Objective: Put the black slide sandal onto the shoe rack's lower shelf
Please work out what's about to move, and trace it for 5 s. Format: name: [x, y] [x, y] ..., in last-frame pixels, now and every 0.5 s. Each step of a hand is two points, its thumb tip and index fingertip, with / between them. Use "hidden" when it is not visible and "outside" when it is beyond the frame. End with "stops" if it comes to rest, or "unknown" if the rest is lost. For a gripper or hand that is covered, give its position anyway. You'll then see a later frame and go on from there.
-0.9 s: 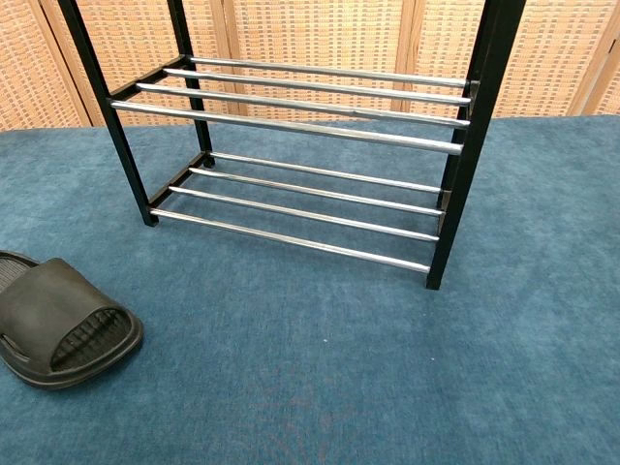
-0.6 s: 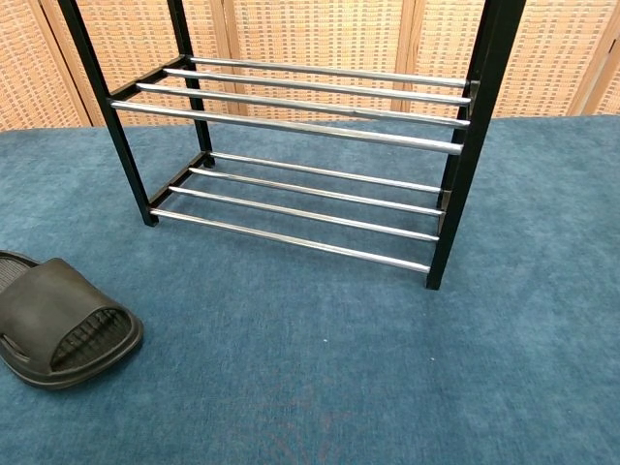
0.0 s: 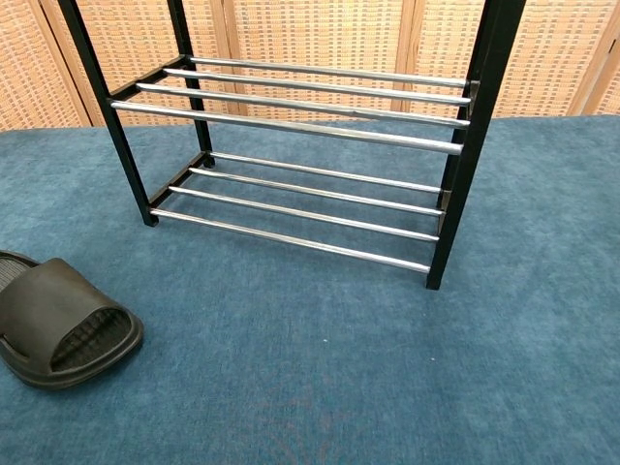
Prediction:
black slide sandal: [52, 318] [53, 318] [54, 318] [57, 296] [62, 257] [96, 226] [164, 223] [189, 215] [189, 203] [183, 192] [173, 175]
five-fingered robot hand: outside [0, 318]/[61, 244] [0, 333]/[88, 256] [1, 329]/[81, 248] [3, 306]/[69, 213] [55, 279]/[95, 191] [144, 278]/[154, 204] [181, 267]/[176, 203] [186, 247]/[170, 191] [186, 229]/[161, 180] [181, 208]/[151, 165]

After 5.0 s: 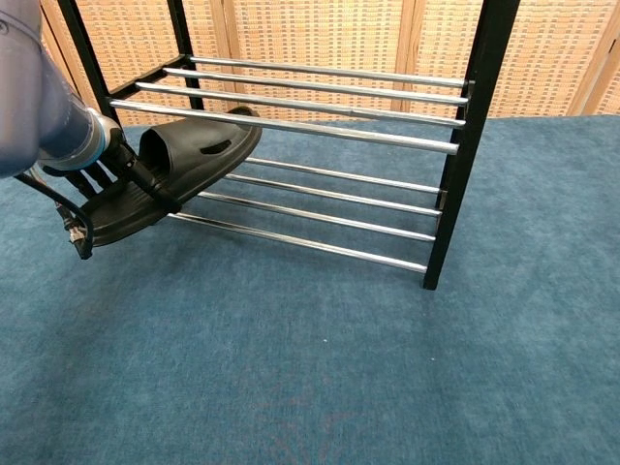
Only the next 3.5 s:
black slide sandal: [171, 174] [190, 177] [204, 173] [227, 187] stops
five-fingered robot hand: [179, 208]/[150, 165] [201, 210]/[169, 166] [218, 202]/[182, 160] [222, 188]/[188, 156] [218, 191]/[193, 154] [195, 207]/[185, 163] [144, 213]/[170, 153] [0, 228]/[70, 171]

